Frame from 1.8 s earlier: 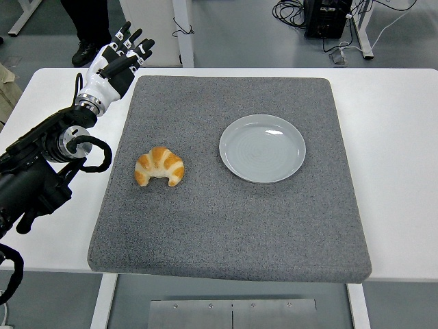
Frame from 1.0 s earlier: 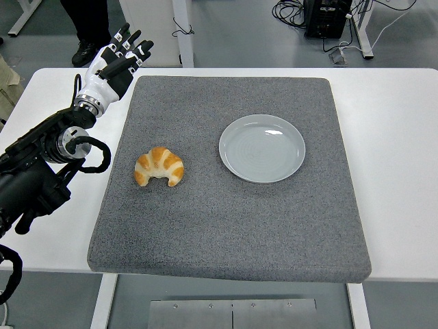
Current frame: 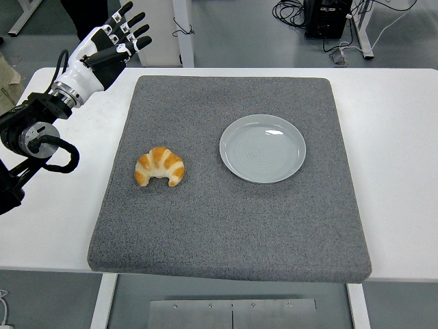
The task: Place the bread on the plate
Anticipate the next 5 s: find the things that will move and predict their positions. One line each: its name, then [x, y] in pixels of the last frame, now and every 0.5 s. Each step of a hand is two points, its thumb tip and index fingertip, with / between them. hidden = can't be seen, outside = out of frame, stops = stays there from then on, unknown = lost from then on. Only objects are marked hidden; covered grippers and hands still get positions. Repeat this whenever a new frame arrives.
golden croissant: [159, 164] [159, 164] [159, 164] [159, 164] [159, 164] [159, 164] [159, 164] [159, 164] [161, 164] [163, 154] [161, 103]
black and white robot hand: [151, 40]/[131, 3] [162, 58]/[144, 1] [172, 101]/[164, 33] [157, 148]/[168, 81] [152, 170]/[171, 108] [155, 180]/[178, 122] [160, 182]/[182, 125] [160, 182]/[182, 130] [163, 179]/[181, 144] [165, 166]/[181, 143] [164, 117]/[182, 92]

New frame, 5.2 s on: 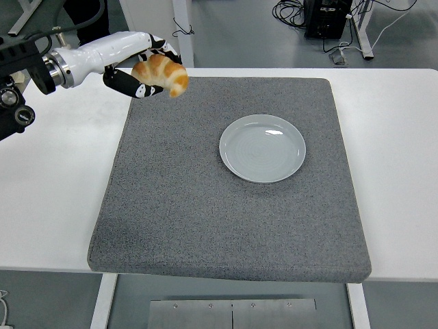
golden croissant: [159, 74] [177, 49] [218, 44] [260, 56] [283, 86] [273, 108] [261, 122] [249, 134] [254, 140] [250, 146] [249, 147]
black and white robot hand: [163, 89]/[181, 63] [180, 65]/[201, 38] [220, 60]/[242, 33] [259, 71]/[283, 46] [282, 99]/[306, 78] [273, 120]/[294, 101] [261, 132]/[282, 114] [249, 142]/[268, 126] [254, 148]/[274, 132] [249, 154]/[270, 138] [248, 157]/[269, 139]

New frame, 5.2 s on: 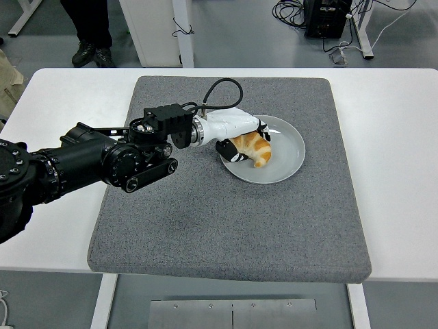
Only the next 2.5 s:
black and white robot hand: [248, 158]/[269, 140] [260, 150]/[303, 103] [290, 97]/[311, 34] [263, 39]/[242, 0] [221, 18]/[189, 0] [177, 27]/[141, 2]

